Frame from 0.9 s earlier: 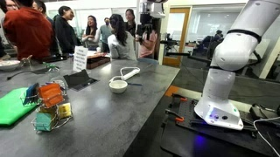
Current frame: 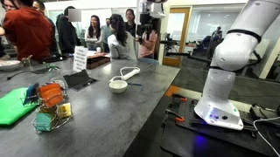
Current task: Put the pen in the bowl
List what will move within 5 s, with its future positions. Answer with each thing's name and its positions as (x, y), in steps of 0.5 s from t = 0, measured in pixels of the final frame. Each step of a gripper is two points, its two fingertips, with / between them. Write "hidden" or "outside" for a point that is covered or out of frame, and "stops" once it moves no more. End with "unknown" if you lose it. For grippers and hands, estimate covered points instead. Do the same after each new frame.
blue pen: (134, 84) (134, 84) (134, 84) (134, 84) (134, 84) (134, 84) (134, 84) (134, 84) (134, 84) (133, 84) (132, 79)
gripper: (147, 40)/(140, 42) (143, 43)/(139, 46) (136, 55)/(134, 57) (135, 66)/(133, 70) (135, 73)/(133, 77) (133, 76)/(131, 80) (132, 78)/(130, 82) (131, 81)/(130, 84) (131, 83)/(130, 85) (131, 84)/(131, 84) (130, 80)/(130, 81)

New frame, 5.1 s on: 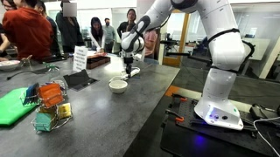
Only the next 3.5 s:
blue pen: (132, 77) (128, 69) (122, 72) (116, 76) (116, 79) (116, 81) (114, 84) (113, 85)
gripper: (130, 77)/(129, 78) (125, 68)/(125, 69) (118, 71)/(118, 72) (112, 76)/(112, 77) (112, 79)/(112, 79) (111, 79)/(111, 80) (111, 79)/(111, 81) (114, 71)/(115, 75)

